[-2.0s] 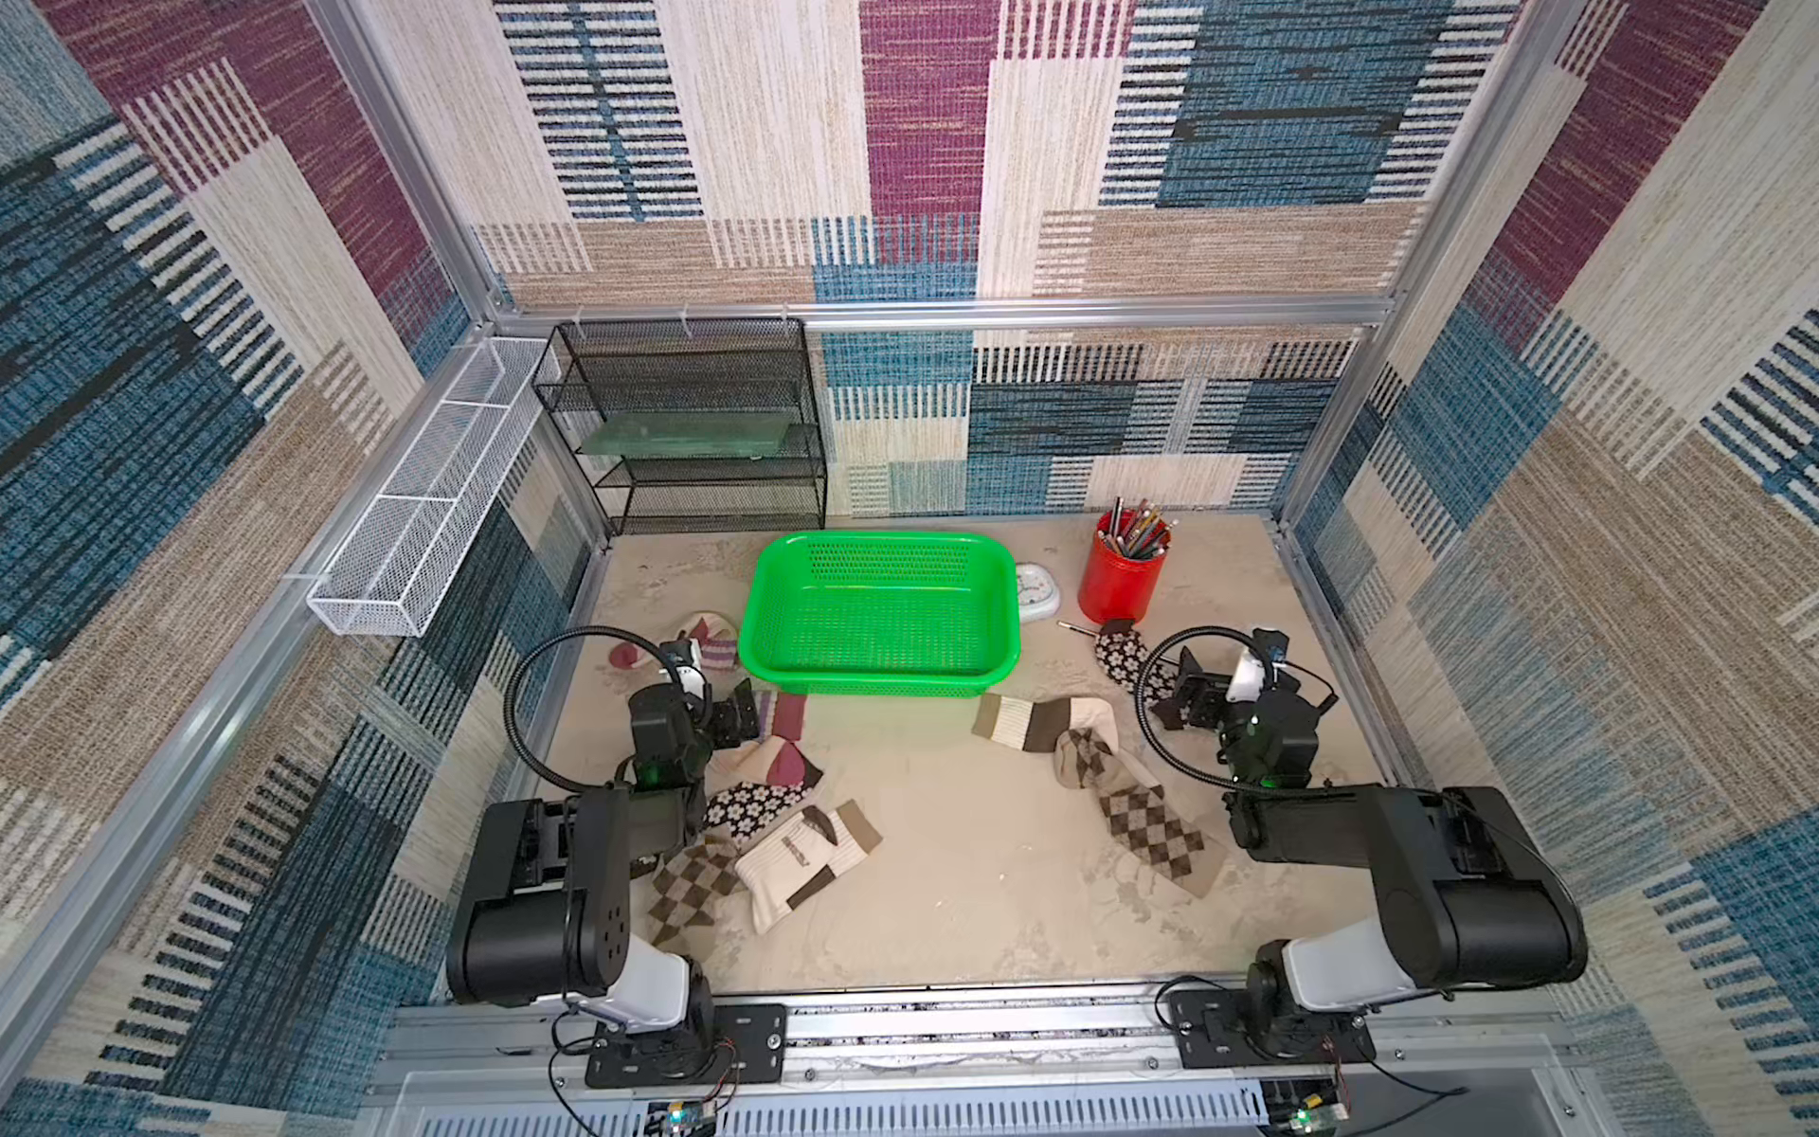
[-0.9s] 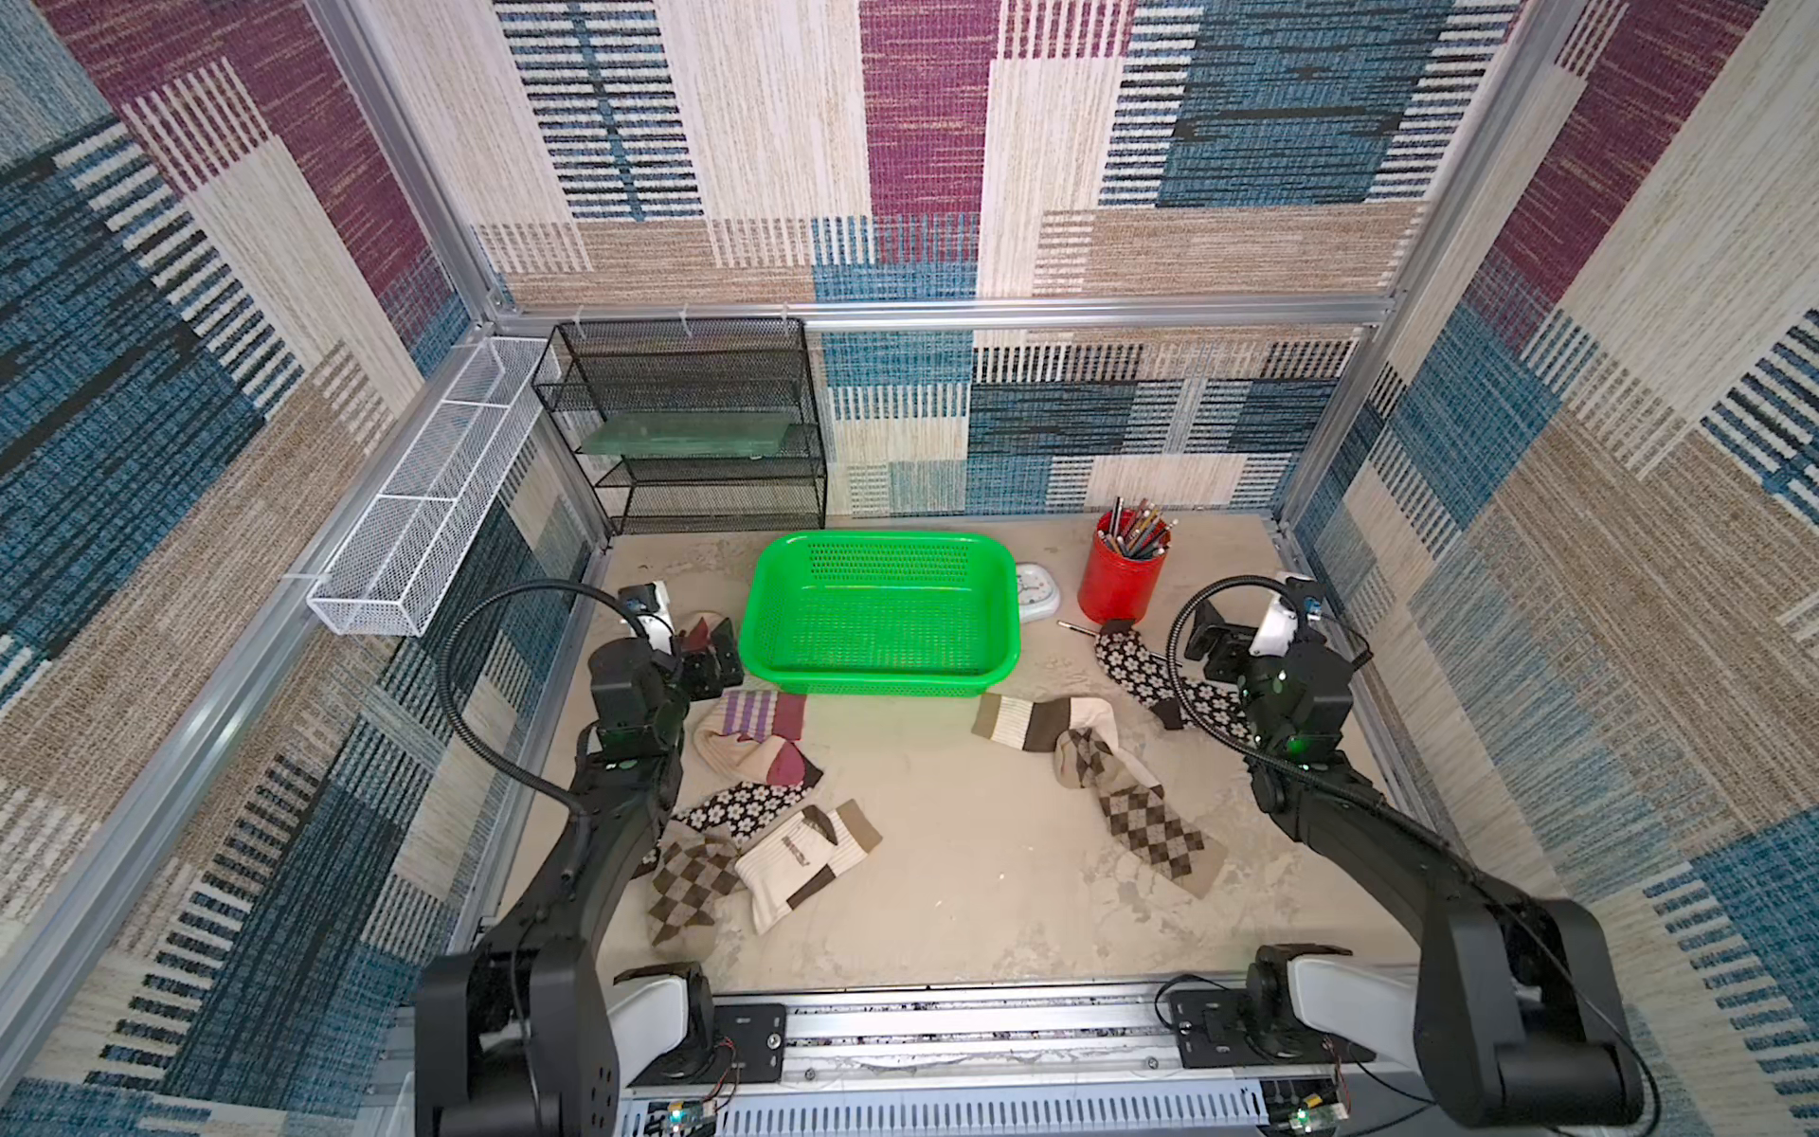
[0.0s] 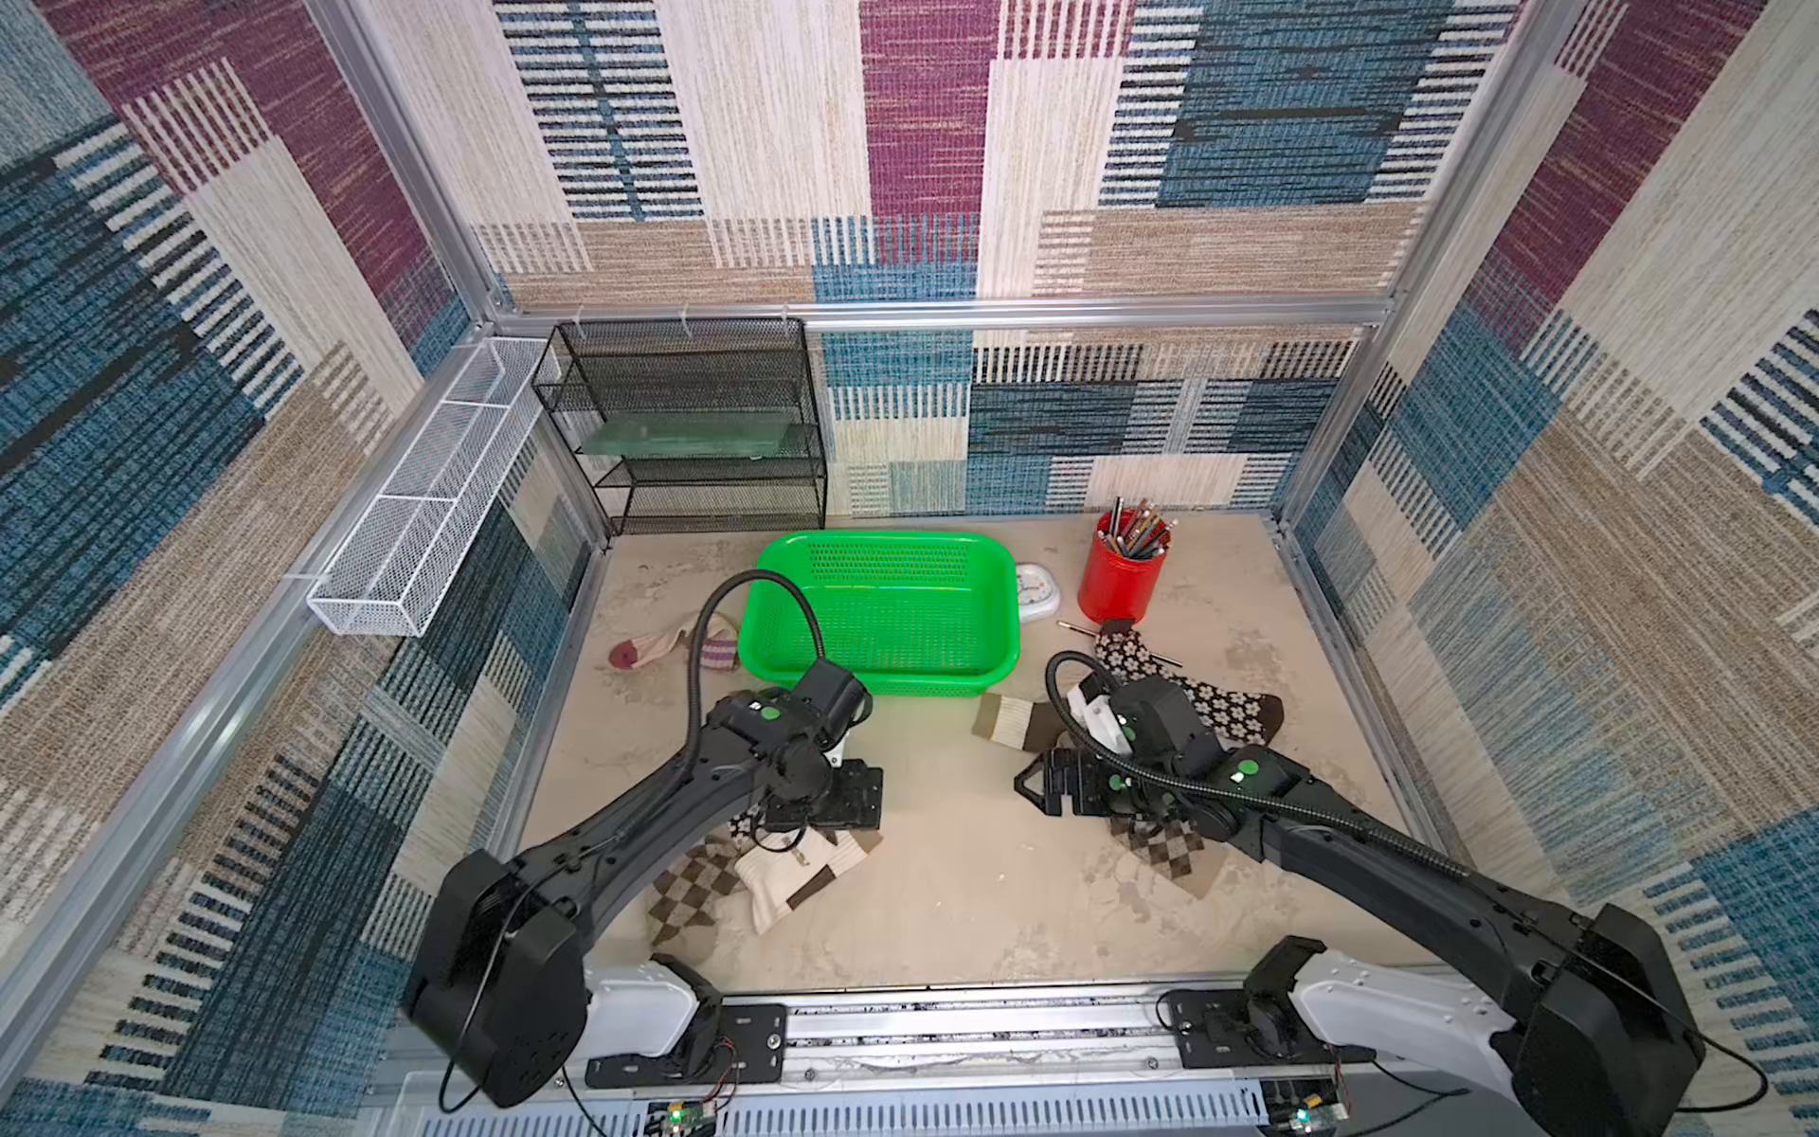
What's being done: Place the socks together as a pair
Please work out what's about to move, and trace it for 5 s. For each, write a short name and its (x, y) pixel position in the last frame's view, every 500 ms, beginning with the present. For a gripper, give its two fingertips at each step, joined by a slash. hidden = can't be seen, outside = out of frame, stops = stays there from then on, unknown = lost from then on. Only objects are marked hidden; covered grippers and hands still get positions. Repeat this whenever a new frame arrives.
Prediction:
cream sock with brown stripe: (807, 861) (807, 861) (816, 859) (948, 811) (958, 819) (1009, 785) (990, 818) (946, 844) (918, 854) (926, 858) (977, 866)
robot's left gripper: (813, 820)/(878, 819) (854, 831)/(894, 839) (862, 855)/(865, 856) (951, 755)/(952, 755) (938, 776)/(940, 775) (1027, 711)/(1028, 711) (949, 763)/(950, 762) (846, 836)/(847, 835) (785, 877)/(824, 855) (761, 836)/(829, 801) (747, 834)/(816, 798)
robot's right gripper: (1018, 782)/(1076, 785) (1033, 780)/(1089, 793) (1050, 779)/(1105, 793) (1064, 764)/(1120, 782) (1064, 759)/(1119, 778) (1076, 752)/(1132, 770) (1075, 755)/(1131, 776) (1000, 811)/(1048, 821) (990, 819)/(1004, 822) (1031, 835)/(1042, 838) (1069, 848)/(1099, 861)

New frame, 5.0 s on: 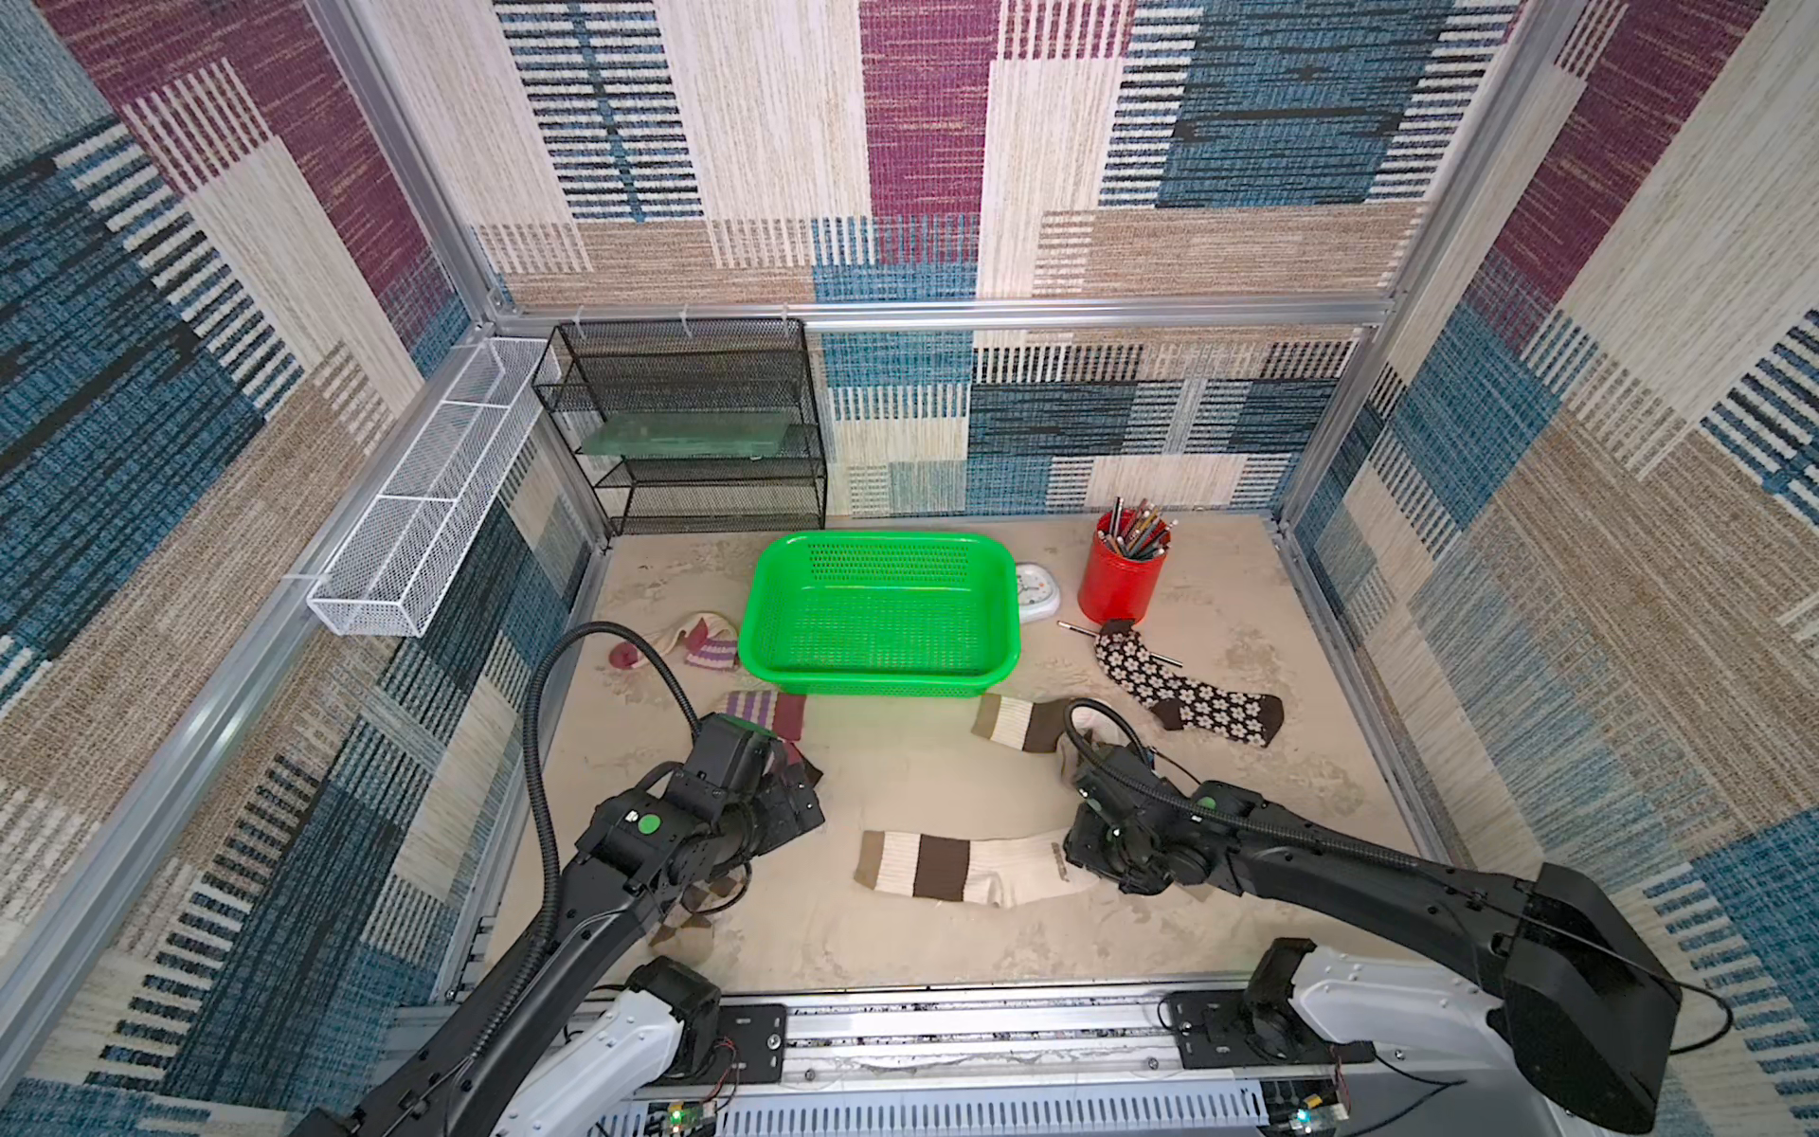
cream sock with brown stripe: (1060, 731) (1060, 731) (1060, 731) (1060, 731) (1060, 731) (1065, 707) (1024, 765) (984, 841) stops
robot's left gripper: (745, 835)/(814, 798) (734, 850)/(799, 813) (752, 822)/(816, 792) (792, 797)/(847, 771) (798, 800)/(849, 777) (799, 801)/(847, 779) (797, 802)/(845, 781) (788, 822)/(836, 801) (826, 817)/(873, 803) (906, 808)/(942, 804) (927, 791)/(956, 791)
robot's right gripper: (1066, 842)/(1102, 858) (1029, 774)/(1090, 791) (1081, 745)/(1141, 772) (1094, 696)/(1148, 721) (1083, 700)/(1121, 709) (1078, 682)/(1079, 682) (1017, 696)/(1018, 695) (966, 869)/(982, 855) (997, 823)/(1042, 814) (1017, 830)/(1075, 830) (1024, 828)/(1081, 830)

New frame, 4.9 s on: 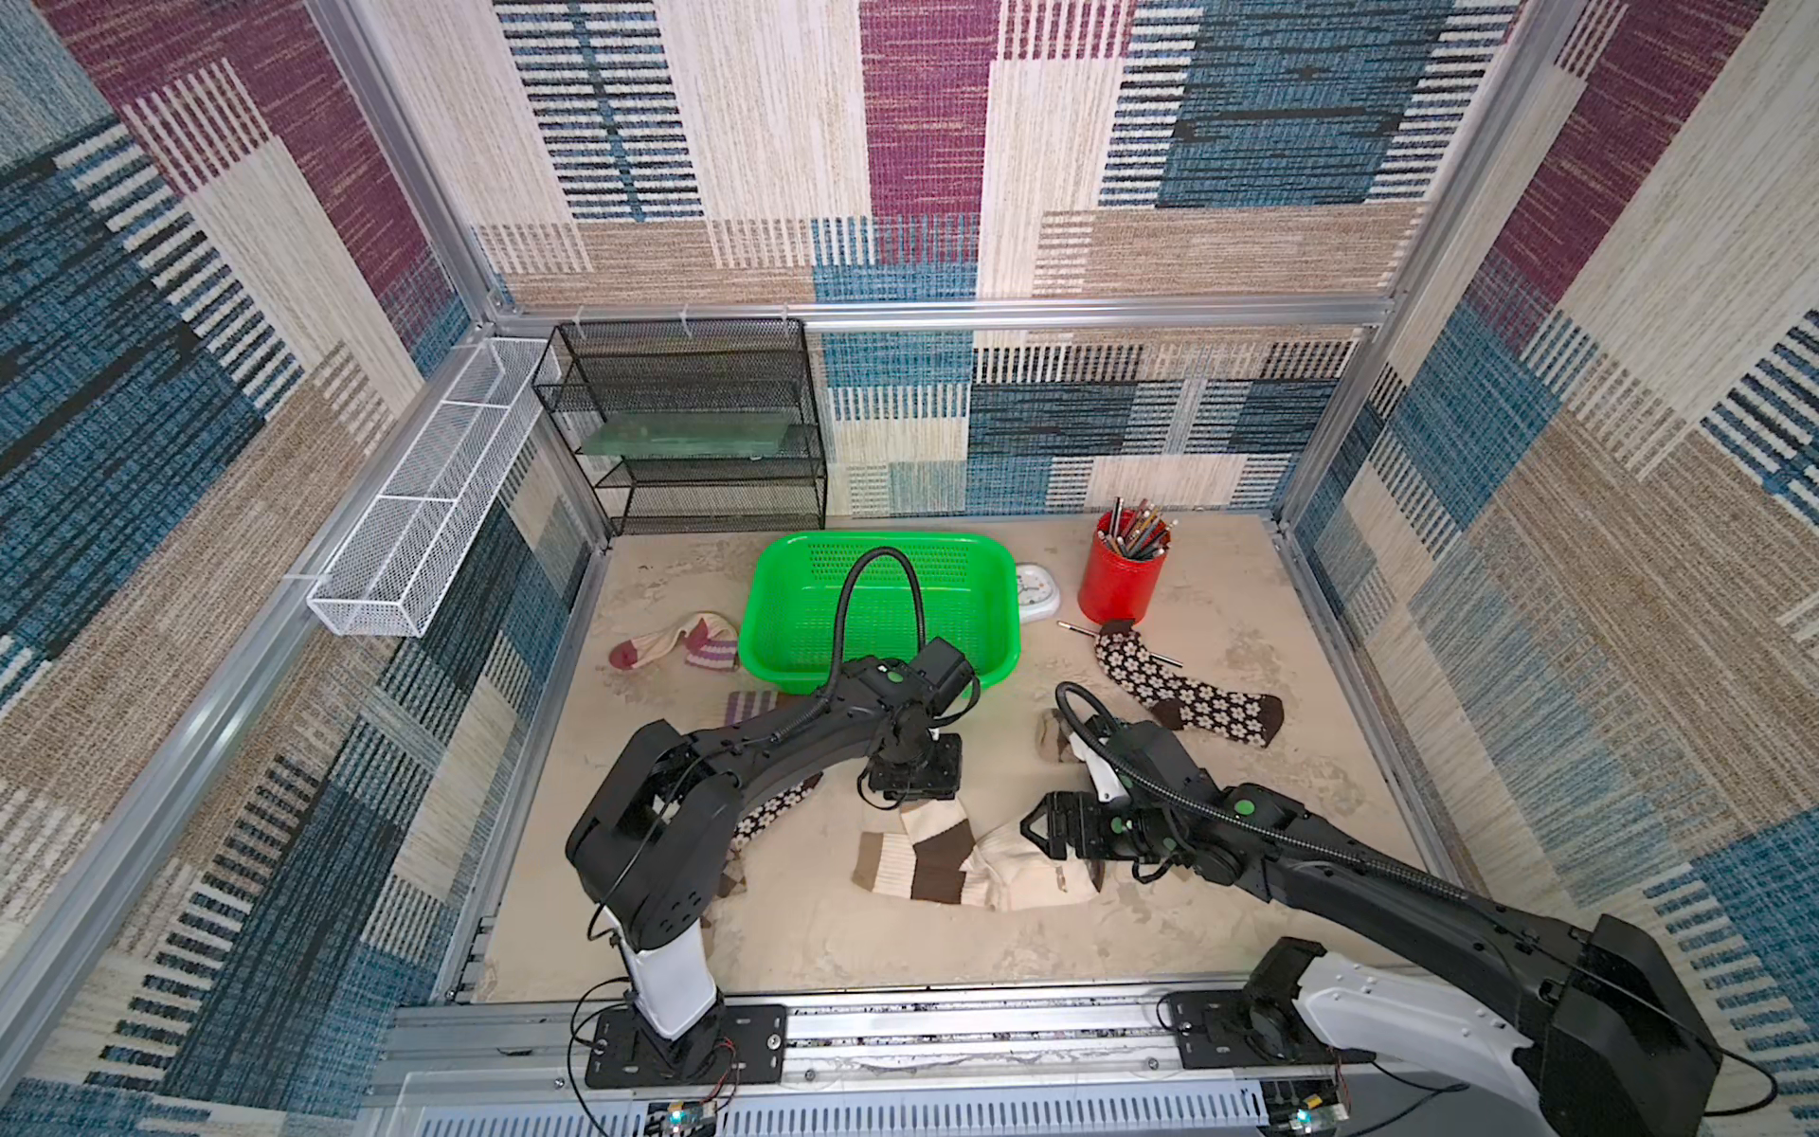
cream sock with brown stripe: (989, 850) (989, 850) (989, 850) (982, 857) (978, 861) (964, 867) (954, 881) (952, 884) (952, 884) (954, 882) (964, 873)
robot's left gripper: (923, 796)/(952, 795) (929, 788)/(954, 789) (935, 794)/(937, 794) (907, 798)/(908, 798) (878, 816)/(879, 816) (857, 858)/(864, 858) (820, 887)/(852, 887) (810, 906)/(852, 898) (824, 947)/(860, 937) (836, 949)/(850, 945) (858, 911)/(860, 911)
robot's right gripper: (1023, 828)/(1080, 830) (1028, 827)/(1084, 830) (1027, 824)/(1083, 827) (1017, 821)/(1072, 827) (1031, 831)/(1076, 840) (1033, 830)/(1070, 838) (1034, 827)/(1063, 833) (1022, 805)/(1065, 813) (1021, 809)/(1056, 811) (1026, 813)/(1053, 815) (1035, 806)/(1037, 806)

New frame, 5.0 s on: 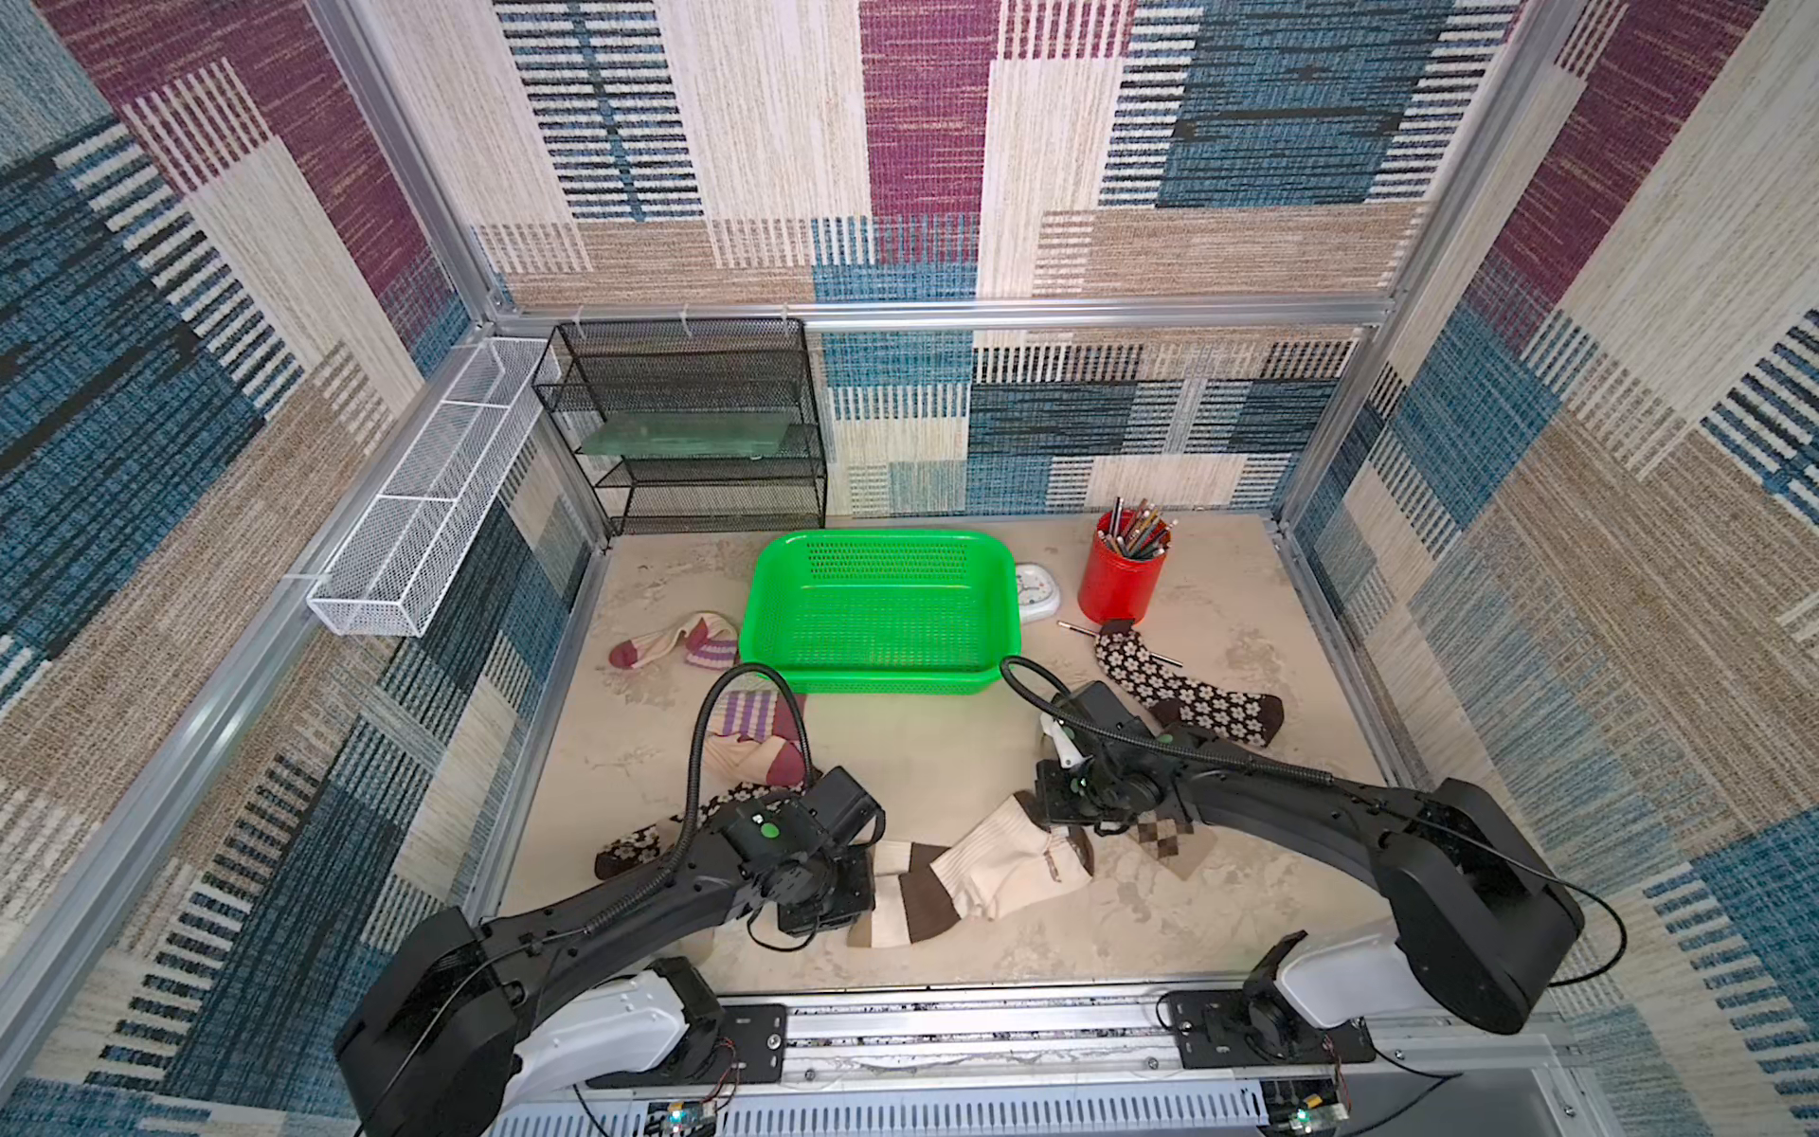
cream sock with brown stripe: (964, 873) (969, 867) (978, 853) (981, 856) (983, 863) (983, 864) (983, 864) (983, 864) (983, 864) (983, 850) (983, 841)
robot's left gripper: (858, 911)/(860, 911) (862, 883)/(864, 883) (883, 850)/(885, 850) (884, 852)/(886, 852) (884, 860)/(885, 859) (878, 859)/(900, 854) (853, 880)/(894, 868) (853, 881)/(890, 870) (853, 867)/(875, 861) (871, 840)/(872, 840) (867, 838)/(868, 837)
robot's right gripper: (1035, 806)/(1037, 806) (1053, 805)/(1054, 805) (1084, 811)/(1085, 812) (1083, 830)/(1085, 830) (1099, 840)/(1100, 840) (1097, 831)/(1114, 834) (1083, 836)/(1127, 846) (1078, 845)/(1116, 856) (1081, 840)/(1097, 845) (1089, 830)/(1091, 830) (1098, 812)/(1100, 813)

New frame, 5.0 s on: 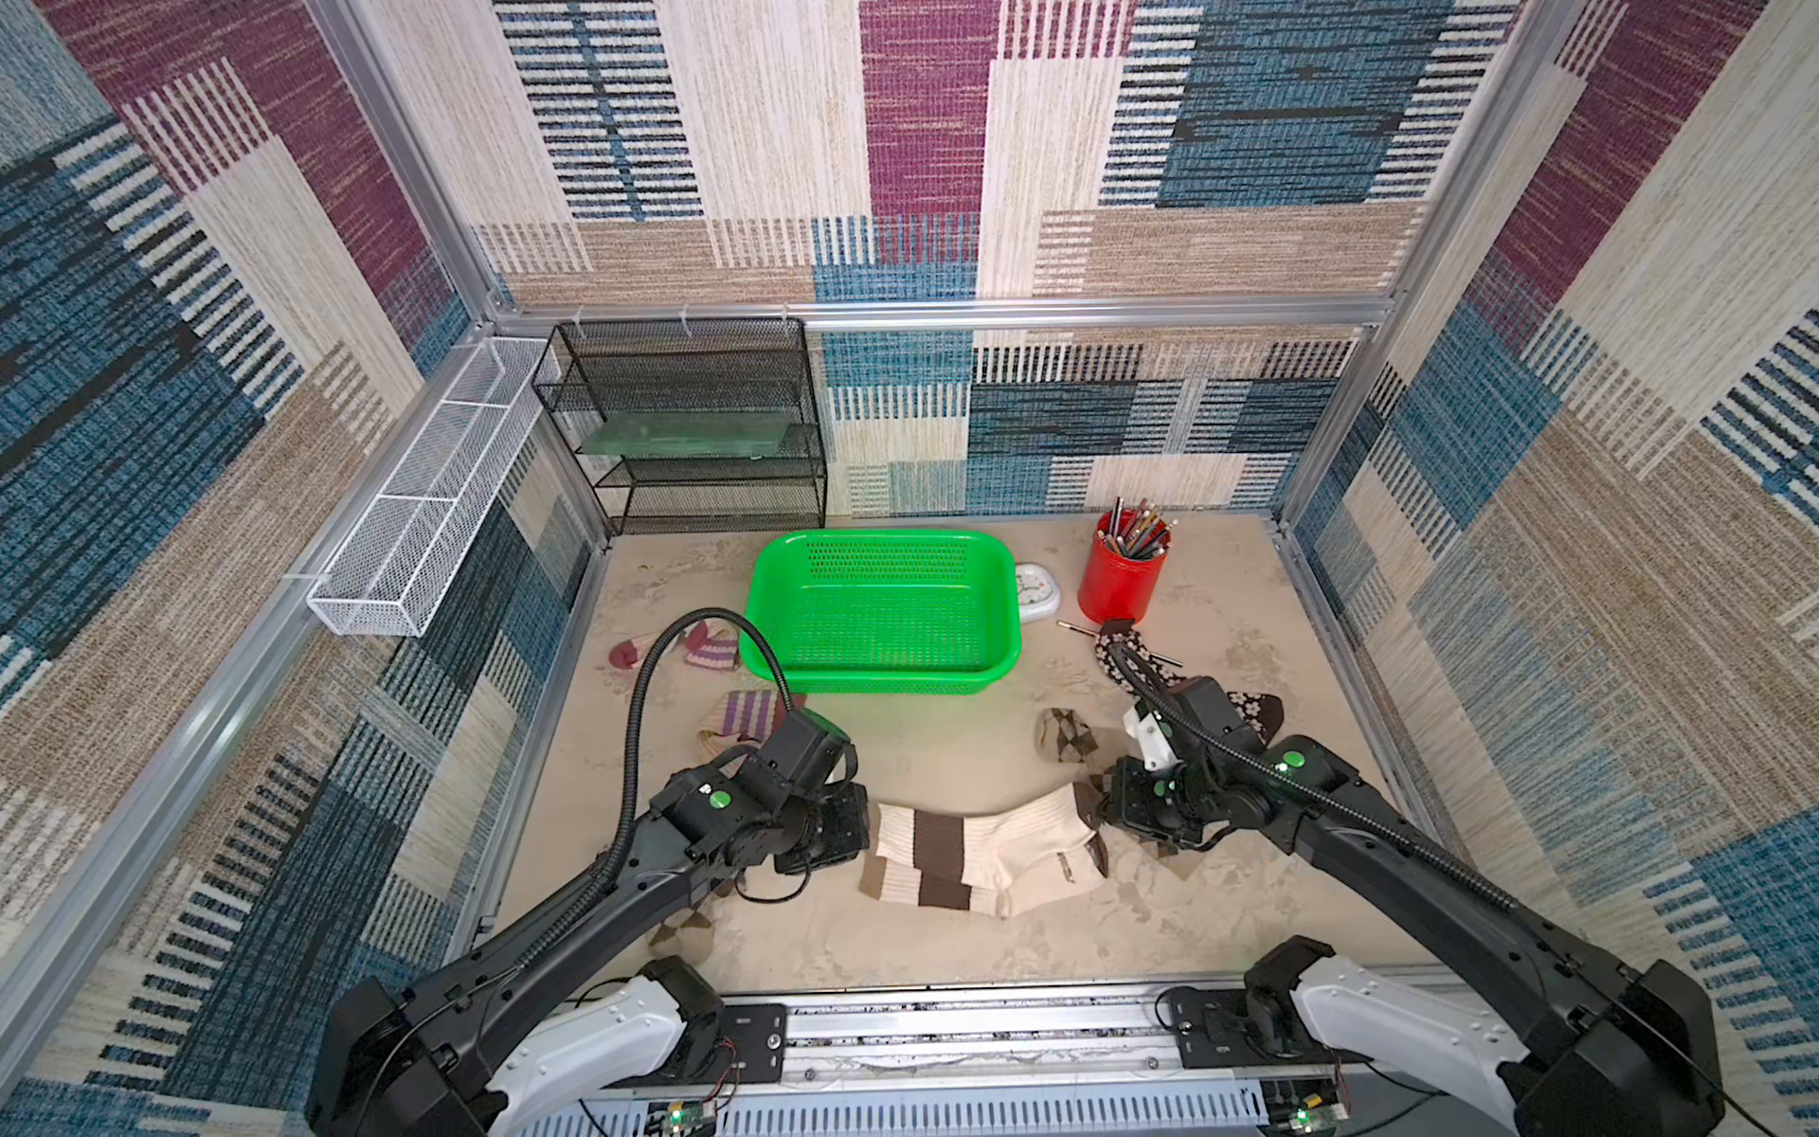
cream sock with brown stripe: (983, 875) (983, 875) (983, 875) (983, 875) (990, 878) (978, 792) (950, 733) (918, 686) (887, 640) stops
cream sock with brown stripe: (983, 841) (986, 867) (986, 873) (986, 875) (993, 873) (979, 786) (950, 728) (918, 682) (887, 637) stops
robot's left gripper: (867, 838)/(868, 837) (865, 865)/(866, 864) (859, 883)/(867, 880) (850, 886)/(889, 875) (885, 872)/(894, 871) (886, 775)/(890, 774) (834, 628)/(837, 628) (825, 593)/(828, 593) (815, 603)/(835, 599) (785, 561)/(824, 554) (756, 634)/(829, 617)
robot's right gripper: (1098, 812)/(1100, 813) (1106, 843)/(1107, 844) (1100, 857)/(1107, 860) (1084, 853)/(1125, 867) (1090, 854)/(1100, 857) (1069, 772)/(1072, 773) (985, 621)/(988, 622) (963, 608)/(966, 609) (957, 603)/(976, 609) (975, 583)/(1015, 593) (1099, 715)/(1156, 733)

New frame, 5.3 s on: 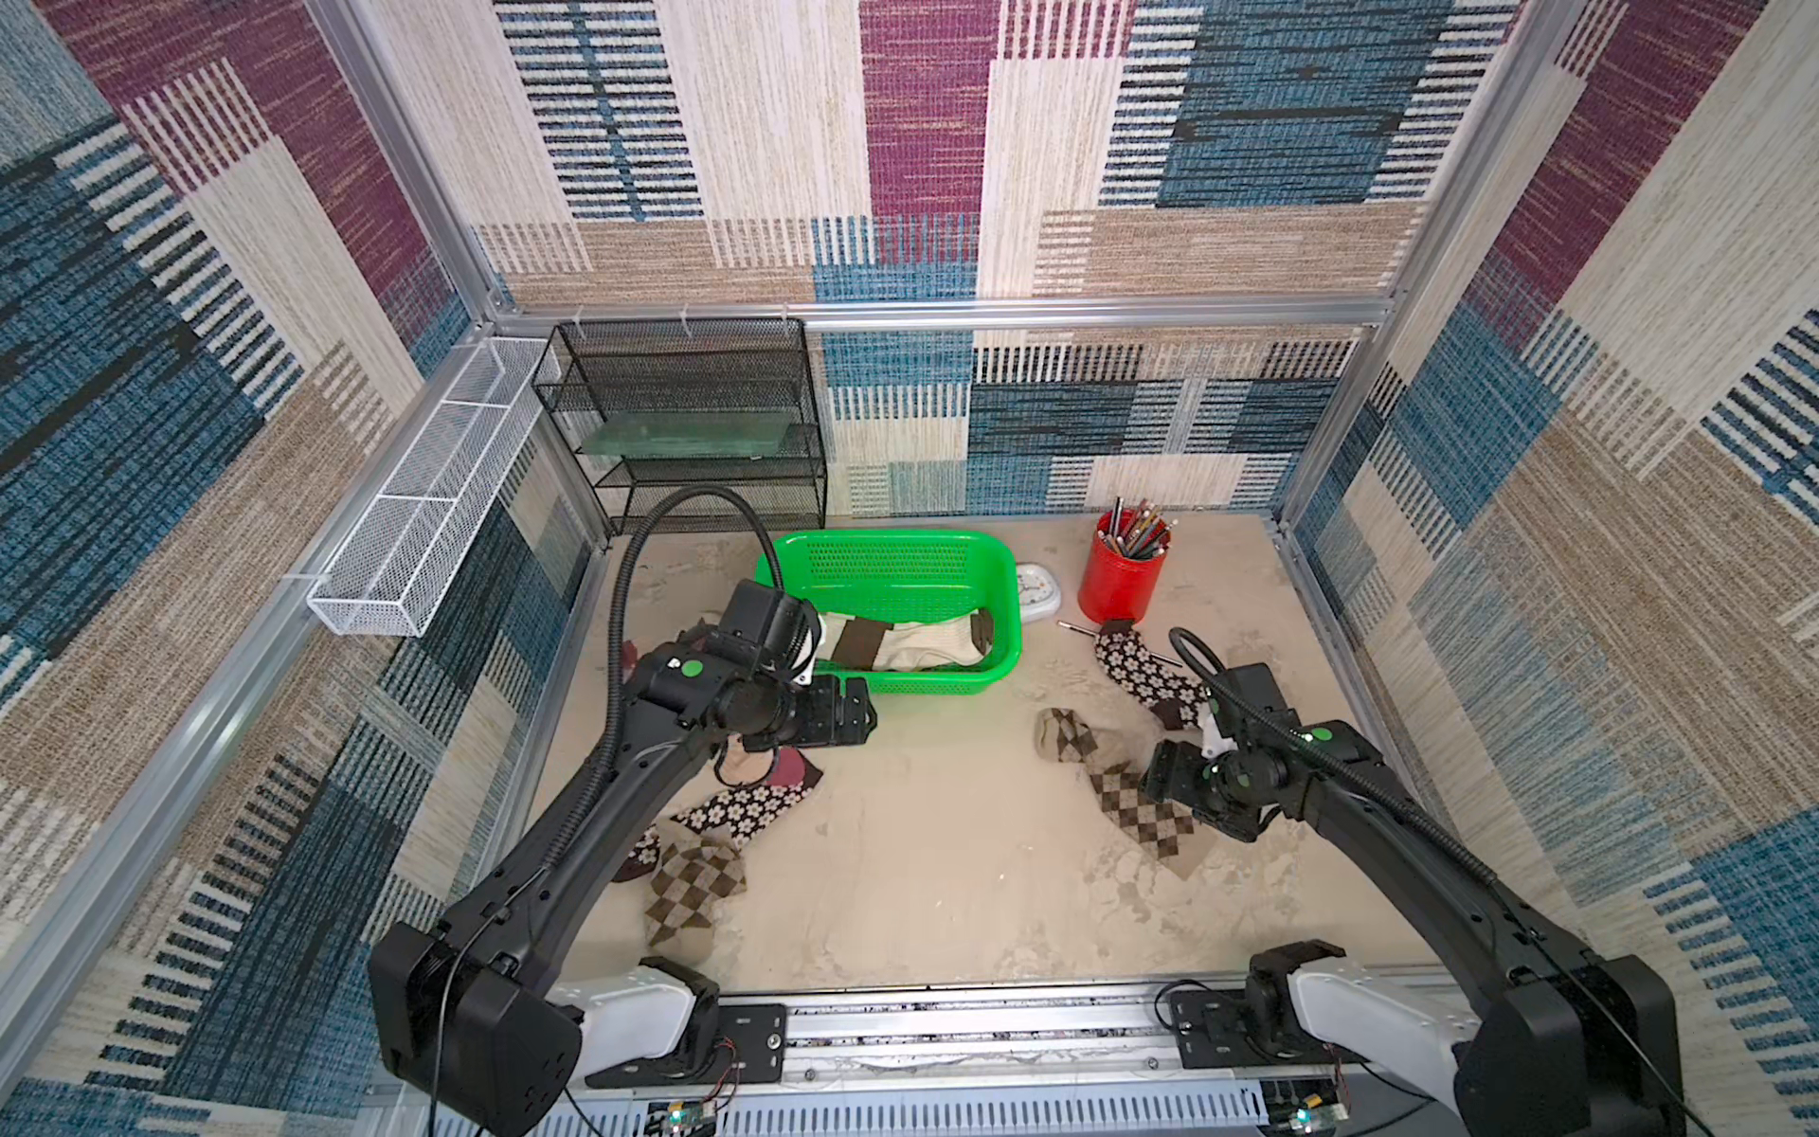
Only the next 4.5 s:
brown argyle sock: (1123, 793) (1120, 793) (1050, 800) (978, 824) (969, 836) (976, 830) (968, 833) (921, 861) (899, 874) (892, 878)
robot's left gripper: (805, 729)/(876, 723) (831, 785)/(904, 784) (824, 809)/(895, 809) (823, 853)/(889, 847) (869, 921)/(939, 913) (909, 906)/(948, 890) (907, 877)/(908, 876) (819, 911)/(821, 911) (784, 923)/(813, 910) (751, 858)/(829, 816)
robot's right gripper: (1142, 787)/(1199, 814) (1162, 858)/(1185, 871) (1065, 875)/(1067, 876) (919, 856)/(956, 883) (1031, 775)/(1080, 800) (1046, 781)/(1100, 794) (1066, 786)/(1120, 798) (1025, 797)/(1077, 801) (987, 795)/(996, 793) (965, 796)/(969, 795)

